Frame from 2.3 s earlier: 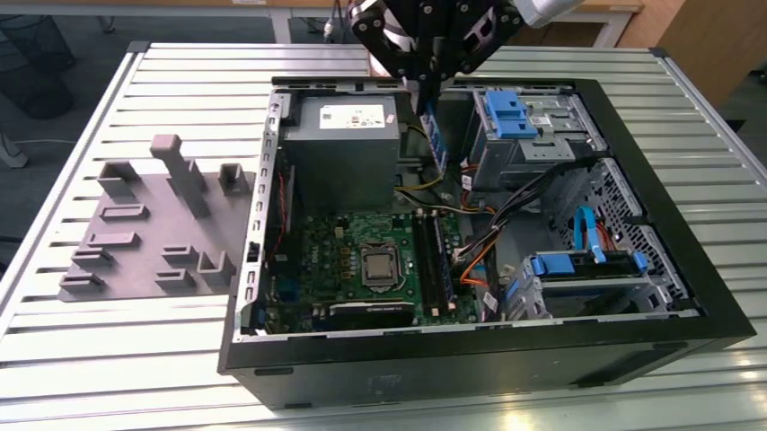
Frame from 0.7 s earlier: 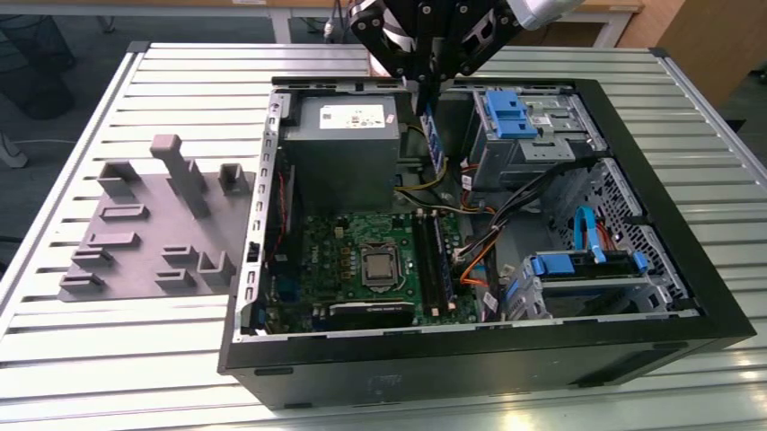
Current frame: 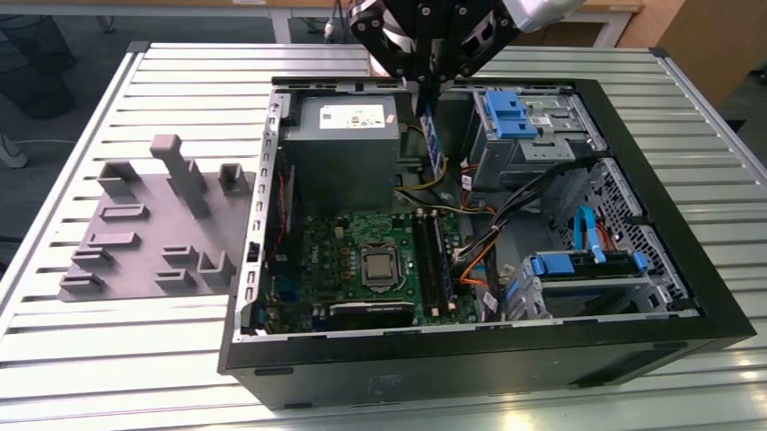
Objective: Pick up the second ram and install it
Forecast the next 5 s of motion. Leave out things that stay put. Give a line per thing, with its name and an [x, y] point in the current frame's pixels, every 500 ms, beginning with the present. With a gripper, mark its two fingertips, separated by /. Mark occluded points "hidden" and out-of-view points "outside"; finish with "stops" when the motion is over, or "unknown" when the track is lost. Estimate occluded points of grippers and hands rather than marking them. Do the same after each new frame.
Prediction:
blue RAM stick: [427, 115] [427, 119] [427, 122] [427, 125] [427, 128] [427, 131] [426, 134] stops
gripper: [423, 113]/[419, 113] [423, 117]/[419, 117] [423, 120]/[419, 120] [422, 122]/[418, 122] [422, 124]/[418, 125] [422, 128]/[418, 128] [422, 131]/[418, 131] stops

